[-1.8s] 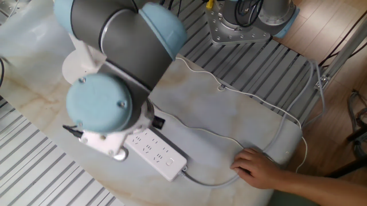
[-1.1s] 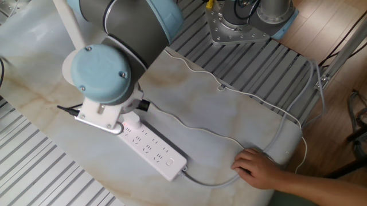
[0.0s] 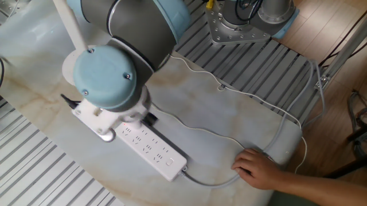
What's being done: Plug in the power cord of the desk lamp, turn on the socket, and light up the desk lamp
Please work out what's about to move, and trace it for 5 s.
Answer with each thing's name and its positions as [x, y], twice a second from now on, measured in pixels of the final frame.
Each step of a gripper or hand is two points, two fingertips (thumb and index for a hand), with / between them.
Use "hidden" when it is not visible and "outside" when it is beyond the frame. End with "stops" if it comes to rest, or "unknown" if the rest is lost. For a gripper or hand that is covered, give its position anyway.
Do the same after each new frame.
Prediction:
human hand on the right: [236, 170]/[231, 168] [236, 170]/[231, 168] [234, 170]/[230, 168] [232, 169]/[228, 166] [197, 142]/[193, 135] [153, 108]/[149, 96] [113, 78]/[110, 63] [106, 75]/[102, 63] [104, 73]/[99, 64] stops
gripper: [138, 111]/[138, 110] [106, 97]/[106, 97] [84, 88]/[84, 87] [90, 85]/[90, 85] [94, 84]/[94, 84] [87, 80]/[87, 79] [86, 72]/[86, 72] [84, 70]/[84, 70] [82, 72]/[81, 71] [80, 73]/[79, 73] [78, 74]/[78, 74]

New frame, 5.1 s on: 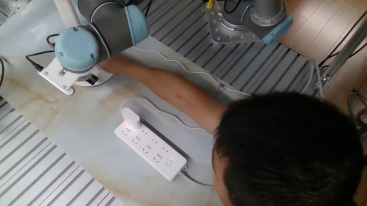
human hand on the right: [104, 70]/[98, 65] [106, 70]/[99, 64] [107, 70]/[100, 64] [111, 68]/[104, 62] [112, 64]/[108, 57] [124, 69]/[119, 60] [157, 96]/[151, 92] [184, 105]/[179, 101] [193, 108]/[187, 105] [196, 110]/[191, 108] [200, 113]/[194, 110]
human hand on the left: outside outside outside outside outside outside outside [284, 193]/[283, 183] [291, 195]/[289, 184] [300, 196]/[296, 186] [310, 198]/[304, 188]
gripper: [78, 74]/[78, 74] [78, 73]/[78, 73] [79, 75]/[78, 74] [81, 77]/[81, 77] [85, 79]/[85, 78] [90, 78]/[90, 78] [94, 74]/[93, 74] [105, 73]/[105, 73] [124, 77]/[123, 77] [132, 88]/[132, 87] [116, 98]/[115, 97]

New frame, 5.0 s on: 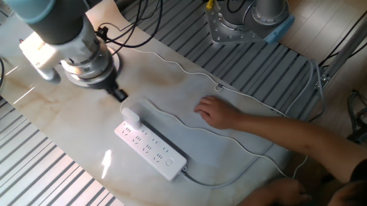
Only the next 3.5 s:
human hand on the right: [200, 113]/[194, 110] [200, 113]/[194, 110] [200, 113]/[194, 110] [214, 151]/[208, 149] [232, 199]/[227, 196] [237, 205]/[232, 203] stops
human hand on the left: [310, 198]/[304, 188] [310, 199]/[304, 189] [310, 189]/[304, 183] outside outside outside outside outside
gripper: [117, 97]/[117, 96] [99, 109]/[99, 109] [97, 117]/[97, 117] [106, 119]/[105, 119] [121, 121]/[120, 121] [135, 127]/[135, 127] [140, 131]/[140, 130] [142, 133]/[141, 133]

